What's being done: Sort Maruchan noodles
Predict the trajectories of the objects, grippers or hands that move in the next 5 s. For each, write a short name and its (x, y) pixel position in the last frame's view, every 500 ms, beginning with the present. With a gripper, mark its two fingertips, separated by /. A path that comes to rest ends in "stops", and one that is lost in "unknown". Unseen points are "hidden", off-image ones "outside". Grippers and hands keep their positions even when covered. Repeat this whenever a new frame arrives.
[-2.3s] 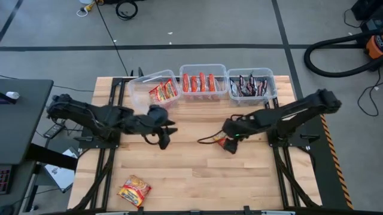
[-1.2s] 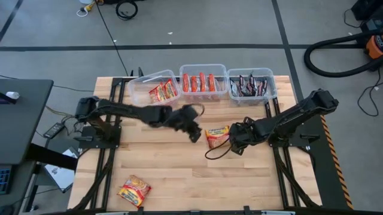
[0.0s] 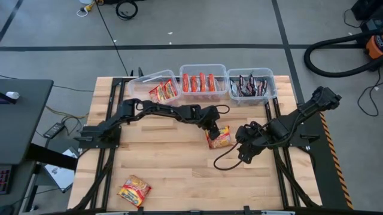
red and yellow noodle packet: (218, 137) (220, 137) (214, 133) (187, 115) (156, 96) (151, 95) (152, 97) (151, 98) (148, 97) stops
robot's left gripper: (215, 125)/(219, 132) (214, 130)/(217, 135) (217, 129)/(217, 129) (184, 109)/(184, 109) (150, 80)/(150, 80) (159, 94)/(159, 94) (166, 95)/(165, 95) (166, 94)/(164, 99) (159, 122)/(160, 128) (137, 174)/(139, 182) (130, 196)/(125, 205)

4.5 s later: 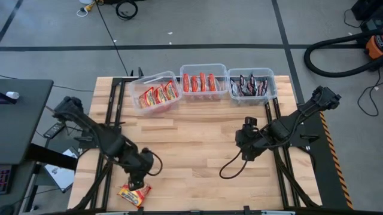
red and yellow noodle packet: (135, 191) (135, 191) (138, 189) (141, 188) (156, 159) (162, 129) (152, 109) (146, 98) stops
robot's left gripper: (137, 174)/(139, 182) (130, 196)/(125, 205) (132, 196)/(127, 205) (138, 194)/(136, 197) (149, 175)/(149, 175) (161, 115)/(161, 115) (149, 86)/(149, 86) (147, 95)/(147, 95) (141, 94)/(141, 94) (141, 94)/(143, 94) (158, 94)/(163, 94)
robot's right gripper: (237, 145)/(238, 134) (239, 145)/(241, 134) (241, 144)/(242, 133) (244, 143)/(245, 131) (248, 142)/(249, 130) (242, 145)/(244, 134) (242, 148)/(244, 137) (243, 149)/(245, 137) (245, 151)/(248, 139) (248, 152)/(251, 141) (246, 147)/(250, 136)

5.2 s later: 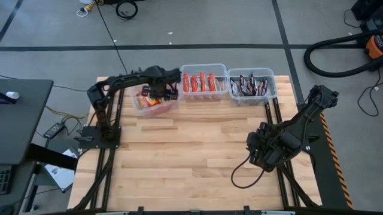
red and yellow noodle packet: (153, 97) (147, 102) (143, 102) stops
red and yellow noodle packet: (147, 99) (139, 105) (136, 104) (133, 103) stops
clear plastic bin: (155, 94) (150, 99) (146, 99) (143, 100) stops
robot's left gripper: (158, 99)/(164, 99) (150, 104)/(157, 105) (146, 103)/(152, 104) (144, 103)/(147, 104) (145, 101)/(145, 101) (146, 96)/(147, 98) (147, 94)/(154, 97) (146, 100)/(153, 99) (144, 111)/(150, 110) stops
robot's right gripper: (247, 148)/(251, 137) (247, 148)/(250, 137) (247, 148)/(251, 137) (248, 150)/(252, 139) (250, 150)/(253, 139) (250, 149)/(254, 138) (251, 152)/(256, 142) (247, 147)/(252, 137) (249, 152)/(254, 142) (254, 157)/(258, 147) (255, 157)/(260, 147)

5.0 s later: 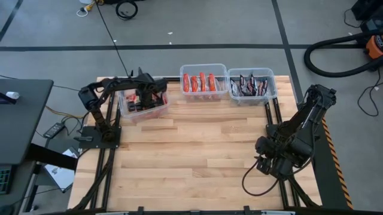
red and yellow noodle packet: (141, 102) (151, 97) (152, 97) (153, 97) (154, 97) (152, 101) (151, 105) (148, 108) (145, 110) (148, 102) (152, 91)
red and yellow noodle packet: (133, 103) (143, 99) (144, 100) (145, 100) (145, 100) (144, 103) (142, 105) (139, 106) (136, 108) (139, 100) (143, 90)
clear plastic bin: (143, 100) (153, 96) (154, 95) (154, 95) (155, 95) (151, 99) (147, 103) (144, 107) (142, 110) (145, 102) (150, 90)
robot's left gripper: (143, 114)/(149, 113) (153, 106)/(153, 106) (157, 102)/(157, 102) (156, 98)/(156, 98) (149, 105)/(152, 104) (142, 92)/(148, 89) (138, 109)/(143, 110) (140, 102)/(145, 102) (142, 144)/(147, 146) (140, 126)/(145, 127) (154, 103)/(159, 103)
robot's right gripper: (255, 157)/(260, 147) (256, 155)/(261, 144) (254, 153)/(259, 143) (256, 156)/(261, 146) (256, 150)/(262, 141) (254, 147)/(261, 138) (253, 146)/(259, 136) (253, 147)/(259, 136) (254, 152)/(259, 141) (253, 155)/(259, 145) (246, 149)/(251, 139)

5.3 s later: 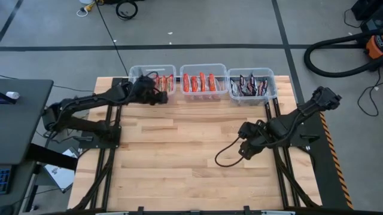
robot's left gripper: (164, 99)/(167, 98) (143, 85)/(147, 84) (131, 84)/(136, 83) (142, 82)/(144, 83) (137, 101)/(137, 101) (146, 106)/(146, 107) (146, 121)/(146, 121) (153, 128)/(152, 128) (151, 125)/(151, 126) (147, 124)/(147, 124) (147, 124)/(147, 124)
robot's right gripper: (242, 147)/(248, 137) (237, 141)/(244, 132) (234, 139)/(240, 130) (231, 139)/(233, 135) (245, 126)/(245, 125) (245, 130)/(244, 128) (246, 128)/(244, 125) (239, 130)/(238, 127) stops

